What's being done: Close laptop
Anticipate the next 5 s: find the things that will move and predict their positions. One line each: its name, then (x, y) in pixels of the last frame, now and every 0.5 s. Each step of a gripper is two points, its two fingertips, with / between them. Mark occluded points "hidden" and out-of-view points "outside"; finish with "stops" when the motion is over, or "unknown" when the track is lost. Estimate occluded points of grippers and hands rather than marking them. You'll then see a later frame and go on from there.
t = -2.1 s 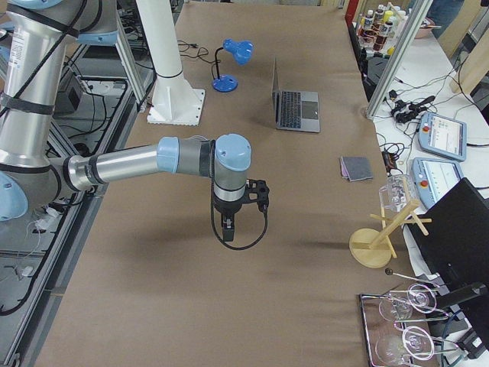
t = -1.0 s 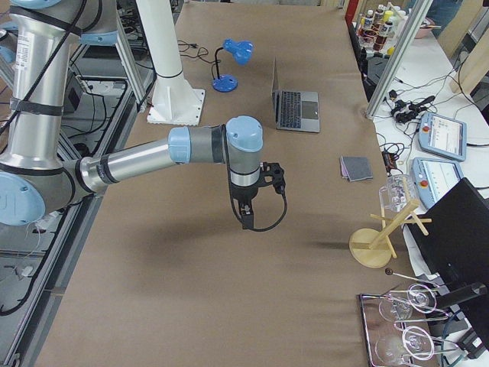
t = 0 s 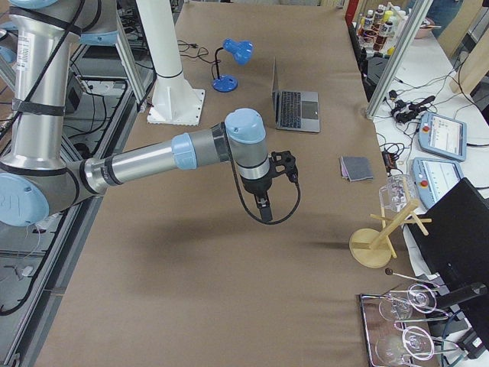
robot's left gripper: outside outside (293, 10)/(288, 15) (290, 25)/(286, 27) (285, 30)/(284, 31) (274, 38)/(274, 38) (269, 45)/(269, 45) (264, 51)/(264, 51) (264, 58)/(264, 58) (266, 61)/(266, 61) (269, 64)/(269, 64)
robot's right gripper: (260, 195)/(267, 220) (263, 180)/(268, 205) (267, 152)/(268, 173) (268, 123)/(267, 138) (263, 110)/(263, 110) (254, 94)/(254, 94) (251, 89)/(251, 89) (251, 87)/(251, 87) (254, 87)/(254, 87) (266, 87)/(266, 87) (270, 91)/(270, 91)

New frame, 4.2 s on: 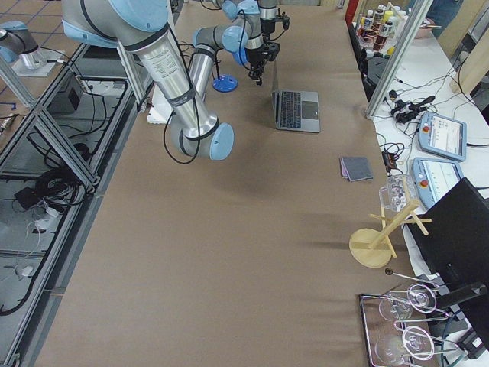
robot's left gripper: (265, 60)/(265, 60) (267, 63)/(267, 63) (270, 65)/(270, 65) (273, 68)/(273, 68) (282, 71)/(282, 71) (291, 72)/(291, 72) (297, 77)/(297, 77) (300, 79)/(300, 79) (304, 83)/(304, 83) (308, 87)/(308, 87) (307, 92)/(307, 92)
robot's right gripper: (259, 85)/(259, 85) (269, 89)/(269, 89) (273, 92)/(273, 92) (280, 94)/(280, 94) (285, 97)/(285, 97) (291, 98)/(291, 98) (297, 102)/(297, 102) (304, 103)/(304, 103) (309, 109)/(309, 109) (312, 114)/(312, 114) (312, 119)/(312, 119)

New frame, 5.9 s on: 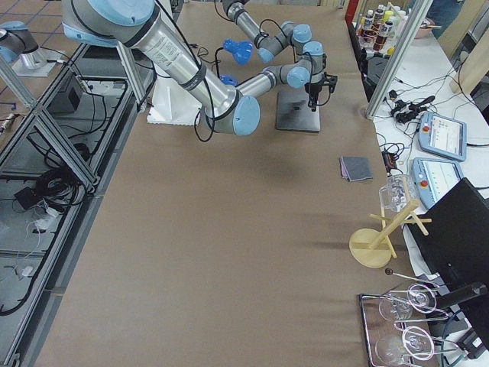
robot's left gripper: (307, 92)/(307, 92) (303, 78)/(303, 81) (298, 34)/(294, 44) outside/(287, 7) outside outside stops
robot's right gripper: (314, 111)/(314, 111) (318, 109)/(317, 113) (313, 132)/(313, 146) (289, 182)/(291, 203) (252, 225)/(255, 252) (240, 235)/(241, 263) (240, 235)/(241, 262) (238, 236)/(238, 264) stops

